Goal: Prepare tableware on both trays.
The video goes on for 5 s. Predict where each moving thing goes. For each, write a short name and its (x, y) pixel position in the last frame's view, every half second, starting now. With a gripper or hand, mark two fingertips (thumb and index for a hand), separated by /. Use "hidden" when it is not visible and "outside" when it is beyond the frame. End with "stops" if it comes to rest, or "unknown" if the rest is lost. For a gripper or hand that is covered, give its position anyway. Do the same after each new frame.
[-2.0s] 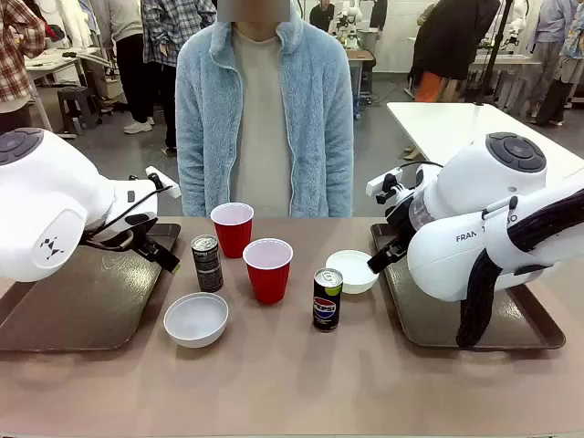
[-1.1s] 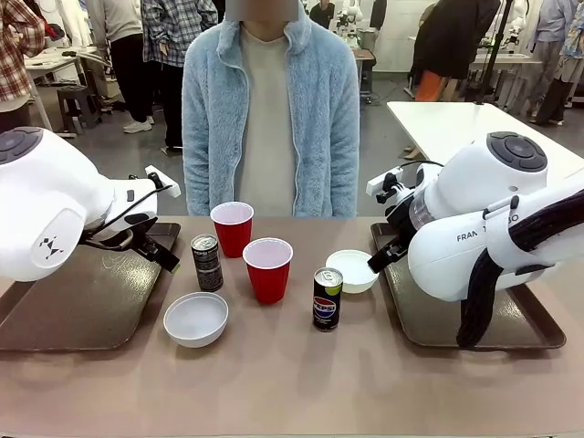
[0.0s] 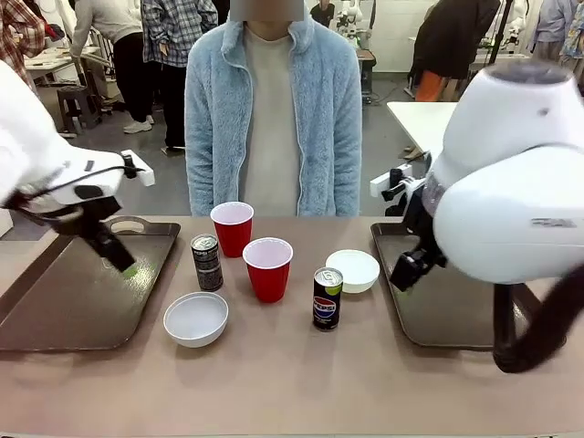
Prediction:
red plastic cup: (268, 269) (268, 269) (268, 269) (268, 269) (268, 269) (268, 269) (268, 269) (268, 269) (267, 205) (285, 158) (341, 170)
hand on the right: outside outside outside outside outside outside (273, 235)/(302, 255) (264, 247)/(292, 266) (256, 206)/(279, 226) (274, 162)/(292, 175) (324, 163)/(341, 166)
robot's left gripper: (138, 273)/(112, 248) (93, 289)/(67, 262) (94, 288)/(71, 270) (37, 246)/(25, 261) outside outside outside (5, 247)/outside (46, 261)/(16, 257) (131, 285)/(94, 265) (182, 351)/(146, 331)
robot's right gripper: (433, 263)/(398, 289) (467, 283)/(426, 310) (469, 288)/(430, 299) (536, 280)/(509, 254) outside/(570, 256) outside stops

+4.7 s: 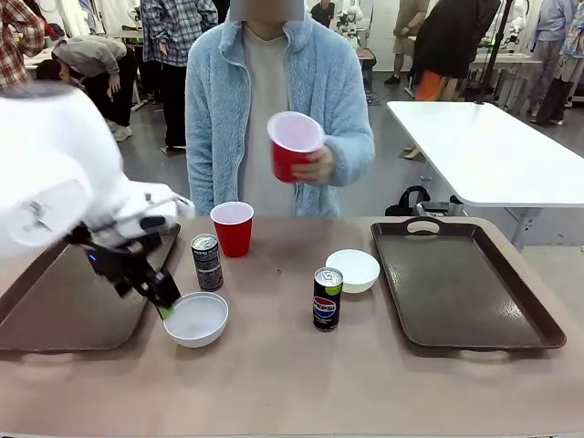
red plastic cup: (295, 146) (371, 186) (447, 226) (463, 235) stops
black Pepsi can: (207, 263) (207, 263) (207, 263) (207, 263) (207, 263) (207, 263) (207, 263) (207, 263) (206, 262) (198, 229) (218, 142)
white bowl: (196, 319) (197, 317) (198, 315) (198, 315) (197, 314) (196, 315) (195, 318) (195, 318) (195, 318) (194, 318) (196, 296)
hand on the left: outside outside outside outside outside outside (215, 205)/(205, 215) (221, 238)/(206, 248) (222, 250)/(205, 259) (211, 216)/(190, 226) (227, 120)/(218, 140)
hand on the right: (283, 149)/(299, 157) (352, 173)/(369, 173) (421, 197)/(439, 188) (381, 219)/(400, 213) outside outside outside outside outside outside outside
robot's left gripper: (165, 312)/(127, 291) (184, 355)/(148, 336) (185, 346)/(148, 328) (193, 344)/(155, 326) (214, 321)/(176, 308) (219, 310)/(182, 299) (226, 301)/(189, 289) (212, 298)/(176, 284) (178, 310)/(172, 308) (179, 316)/(165, 310) (175, 308)/(173, 307)

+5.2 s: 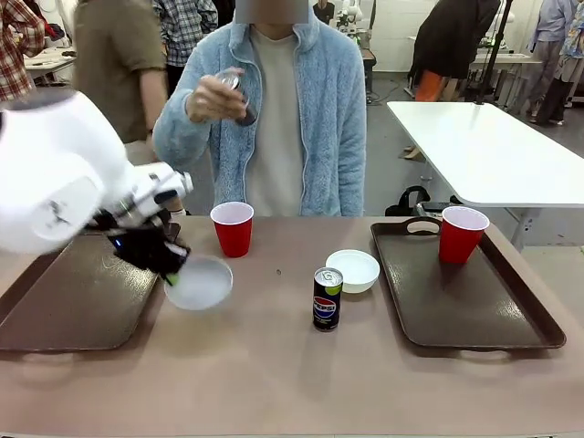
black Pepsi can: (235, 99) (232, 118) (113, 194) (77, 242) stops
white bowl: (198, 282) (125, 229) (77, 233) (0, 307) (0, 307) (0, 307) (26, 305) (70, 303) (82, 305) stops
hand on the left: (243, 71)/(243, 97) (241, 90)/(232, 109) (125, 179)/(97, 185) (82, 229)/(54, 228) (73, 200)/(47, 207) outside outside outside outside outside outside
robot's left gripper: (176, 288)/(174, 288) (106, 233)/(103, 233) (40, 235)/(37, 235) outside outside outside outside (46, 294)/(44, 293) (72, 299)/(52, 293) (77, 287)/(40, 274) (63, 271)/(19, 253)

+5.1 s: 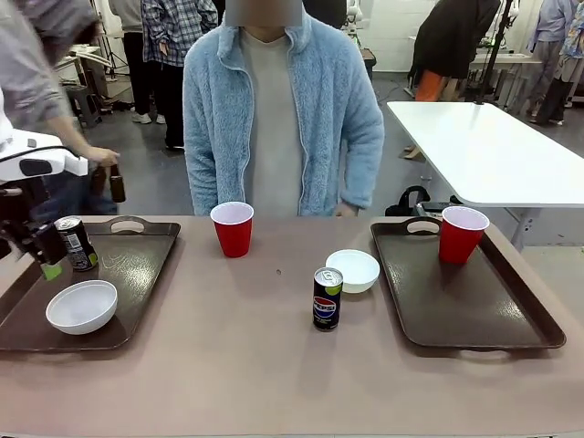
black Pepsi can: (327, 299) (327, 299) (327, 299) (324, 292) (319, 274) (293, 182) (279, 117) (350, 185) (443, 257) stops
hand on the right: (335, 215)/(340, 222) (319, 198)/(325, 201) (316, 245)/(335, 247) (309, 282)/(333, 291) (305, 262)/(329, 280) (285, 177)/(291, 193) (286, 110)/(270, 121) (349, 166)/(351, 178) (428, 249)/(465, 241) (389, 220)/(401, 223) outside
robot's left gripper: (55, 275)/(11, 256) (56, 274)/(11, 255) (66, 270)/(24, 261) (35, 211)/(10, 236) outside outside outside stops
robot's right gripper: outside outside outside/(582, 256) (563, 278)/(529, 251) (510, 264)/(463, 243) (473, 261)/(427, 244) (468, 264)/(421, 251) (407, 264)/(366, 259) (504, 331)/(452, 334) (495, 320)/(444, 320) (435, 277)/(387, 270)

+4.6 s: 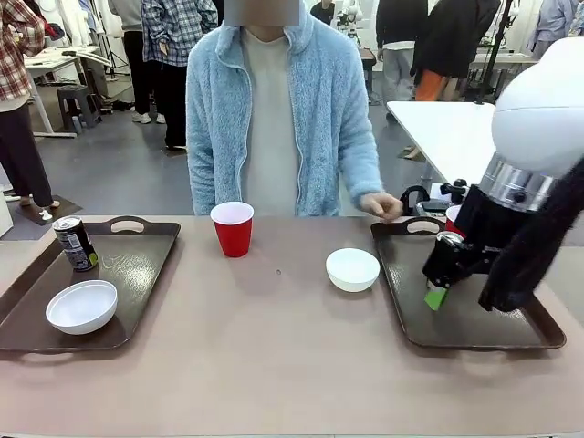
red plastic cup: (233, 229) (233, 229) (233, 229) (233, 229) (233, 229) (233, 229) (233, 229) (232, 229) (230, 228) (143, 224) (124, 234)
white bowl: (352, 270) (352, 270) (352, 270) (352, 270) (352, 270) (352, 270) (350, 270) (357, 263) (391, 259) (449, 287) (449, 294)
hand on the left: outside outside outside outside outside outside (219, 203)/(208, 214) (234, 204)/(204, 224) (239, 217)/(214, 237) (165, 222)/(125, 227) (148, 223)/(116, 221)
robot's right gripper: (486, 312)/(436, 310) (427, 274)/(380, 266) (435, 277)/(387, 269) (403, 266)/(360, 260) (397, 259)/(358, 255) (379, 264)/(356, 262) (371, 265)/(364, 264) (366, 261)/(364, 261) (423, 260)/(421, 259) (493, 291)/(491, 290) (473, 289)/(472, 288)

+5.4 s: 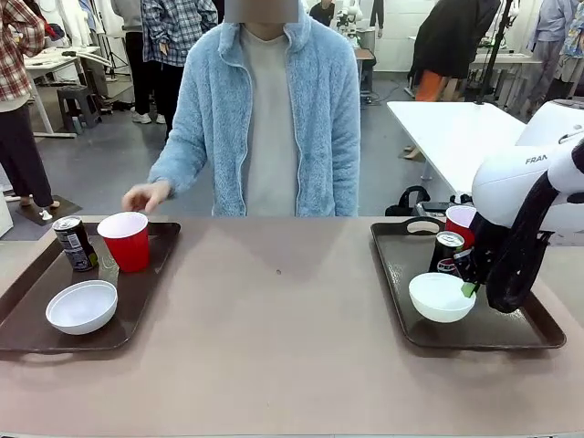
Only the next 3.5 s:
white bowl: (443, 297) (450, 310) stops
hand on the left: (148, 212)/(126, 207) (211, 217)/(203, 224) outside outside outside outside outside outside
robot's right gripper: (480, 295)/(457, 294) (490, 296)/(457, 295) (525, 262)/(472, 255) (522, 272)/(470, 267) (522, 272)/(470, 267) (537, 254)/(501, 217) (570, 252)/(568, 205) outside

